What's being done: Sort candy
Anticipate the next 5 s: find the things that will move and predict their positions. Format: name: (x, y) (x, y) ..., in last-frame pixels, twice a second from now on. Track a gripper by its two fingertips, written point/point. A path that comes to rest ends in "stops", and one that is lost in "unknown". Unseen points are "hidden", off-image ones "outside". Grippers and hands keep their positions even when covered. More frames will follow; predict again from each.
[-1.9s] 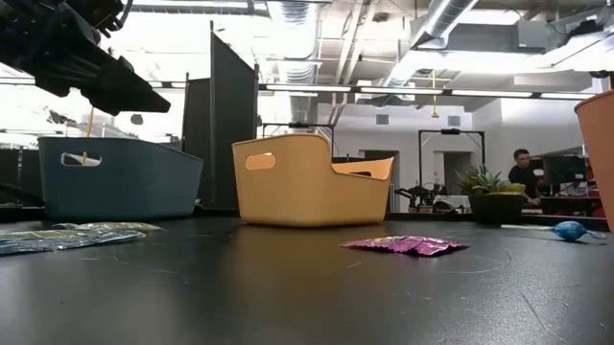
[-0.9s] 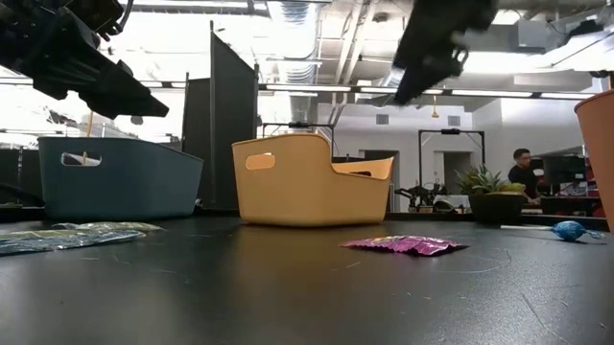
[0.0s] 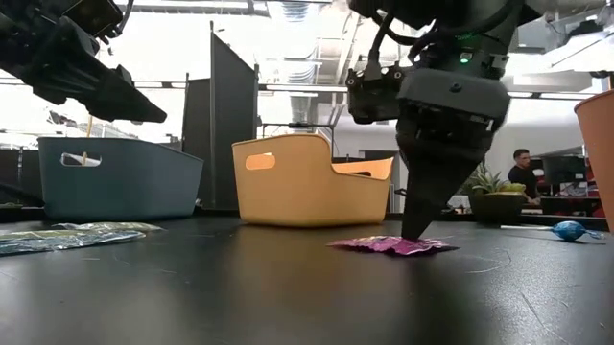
purple candy packet: (393, 245) (368, 248) (360, 248) (351, 245) (341, 237) (323, 230) (286, 198) hidden hidden hidden hidden
robot's left gripper: (166, 118)/(150, 106) (165, 119)/(150, 107) (165, 119)/(150, 107) (165, 119)/(150, 107) (165, 120)/(149, 108) (165, 120)/(149, 109) (165, 120)/(149, 109) (165, 120)/(149, 109) (164, 120)/(149, 109) (163, 123)/(146, 113) (125, 187)/(95, 180)
robot's right gripper: (414, 253)/(415, 251) (380, 222)/(381, 222) (384, 250)/(380, 237) (384, 297)/(383, 276) (376, 273)/(376, 269) (331, 232)/(331, 232) (310, 209)/(310, 209) (288, 114)/(288, 114) (306, 75)/(306, 75) (309, 96)/(316, 88) (268, 62)/(279, 52)

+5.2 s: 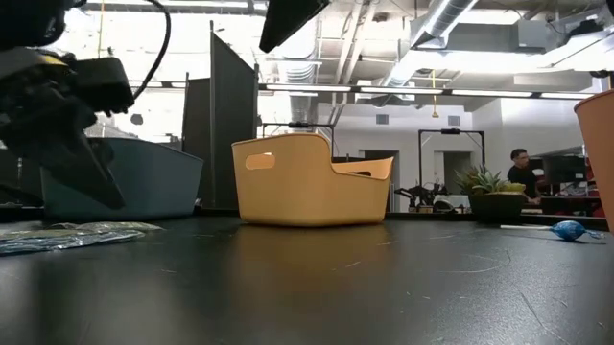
yellow-green candy stick packet: (109, 227) (115, 227) (121, 228) (125, 228) hidden hidden hidden (163, 16) hidden hidden hidden
robot's left gripper: (122, 204)/(109, 193) (123, 213)/(124, 197) (120, 239)/(125, 237) (125, 243)/(125, 244) (191, 110)/(191, 110) outside outside (158, 58)/(158, 58) (133, 101)/(147, 102) (109, 168)/(101, 157) (77, 238)/(64, 239)
robot's right gripper: (266, 52)/(278, 44) (272, 58)/(283, 48) (274, 74)/(285, 62) (272, 72)/(283, 60) (281, 44)/(295, 25) (293, 36)/(308, 14) (295, 39)/(310, 18) (295, 39)/(310, 18) (295, 38)/(310, 16) (324, 52)/(336, 28) (326, 54)/(338, 30)

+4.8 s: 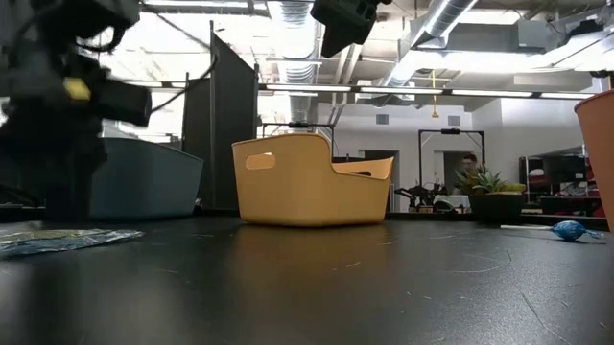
yellow-green candy stick packet: (46, 235) (46, 235) (44, 234) (33, 230) (34, 230) (36, 230) hidden hidden (146, 83) (141, 122) hidden
robot's left gripper: (84, 218)/(70, 214) (81, 216)/(66, 202) (68, 245)/(56, 243) (54, 207)/(48, 213) (32, 224)/(29, 230) (23, 242)/(18, 247) (76, 154)/(76, 153) outside (164, 75)/(164, 75) (136, 104)/(144, 109) (168, 111)/(178, 117)
robot's right gripper: (326, 54)/(338, 30) (326, 54)/(339, 30) (326, 53)/(339, 29) (326, 53)/(338, 29) (326, 53)/(338, 29) (325, 52)/(338, 29) (325, 52)/(338, 28) (325, 52)/(338, 29) (325, 52)/(338, 28) (343, 11)/outside (404, 8)/(411, 10)

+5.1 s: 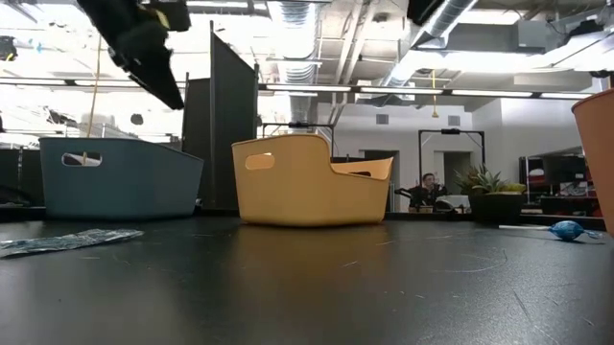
blue candy stick packet: (65, 241) (65, 241) (65, 241) (101, 237) (136, 232) (146, 227) (137, 218) (138, 230) (138, 231) (143, 230) (155, 228)
robot's left gripper: (175, 108)/(181, 110) (133, 177)/(108, 174) (99, 236)/(50, 232) (125, 257)/(109, 268) (128, 259)/(127, 259) (133, 220)/(133, 220) (153, 160)/(153, 160) (128, 199)/(117, 202) (121, 212)/(95, 218) (113, 228)/(94, 234) (117, 230)/(106, 236)
robot's right gripper: (409, 21)/(415, 23) (394, 51)/(400, 49) (388, 53)/(395, 48) (382, 51)/(390, 46) (380, 50)/(389, 46) (380, 50)/(388, 46) (379, 50)/(388, 46) (377, 49)/(386, 46) stops

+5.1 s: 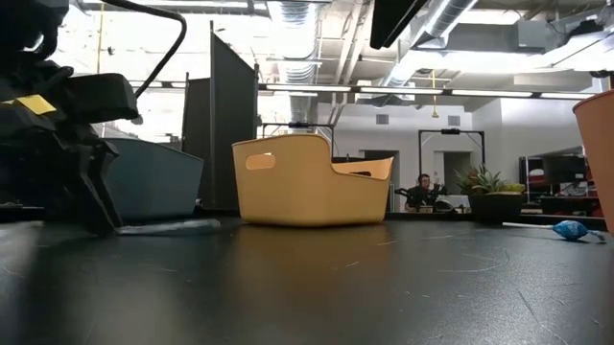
blue candy stick packet: (157, 227) (159, 227) (190, 193) (228, 53) hidden (158, 68) hidden hidden hidden hidden hidden
robot's left gripper: (115, 232)/(108, 236) (113, 233)/(113, 233) (151, 196)/(151, 196) (195, 73)/(195, 73) (174, 4)/(174, 4) (143, 74)/(143, 74) (132, 115)/(138, 112) (137, 121)/(154, 116) (153, 109)/(168, 98) (155, 103)/(170, 94) (157, 105)/(171, 95)
robot's right gripper: (374, 49)/(384, 45) (374, 49)/(384, 45) (374, 49)/(384, 45) (373, 48)/(383, 44) (372, 48)/(382, 43) (368, 47)/(378, 42) (355, 47)/(359, 40) (364, 64)/(365, 60) (404, 42)/(419, 70) (526, 88)/(532, 109) (533, 185)/(552, 186)

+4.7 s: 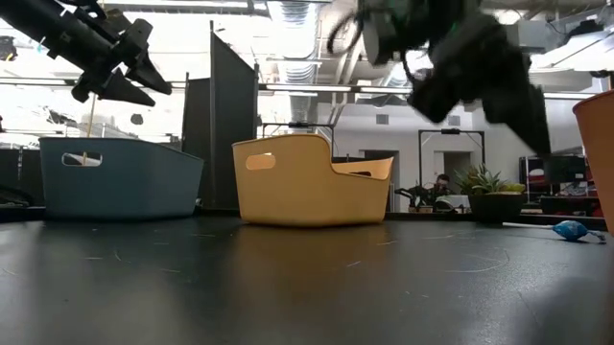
blue lollipop: (563, 230) (563, 230) (564, 230) (566, 229) (534, 174) (512, 96) (547, 4) hidden hidden hidden hidden
terracotta plastic basket: (599, 153) (599, 153) (599, 153) (599, 153) (599, 153) (599, 153) (599, 153) (599, 153) (599, 153) (584, 158) (567, 163)
robot's left gripper: (155, 103)/(170, 94) (157, 105)/(171, 95) (159, 103)/(173, 93) (159, 103)/(173, 93) (159, 103)/(173, 93) (160, 103)/(173, 94) (160, 109)/(174, 99) (163, 119)/(177, 110) stops
robot's right gripper: (540, 132)/(551, 147) (545, 219)/(565, 215) (569, 244)/(582, 240) (566, 242)/(567, 241) (508, 201)/(508, 201) (499, 100)/(499, 100) outside outside outside outside (599, 189)/(599, 189)

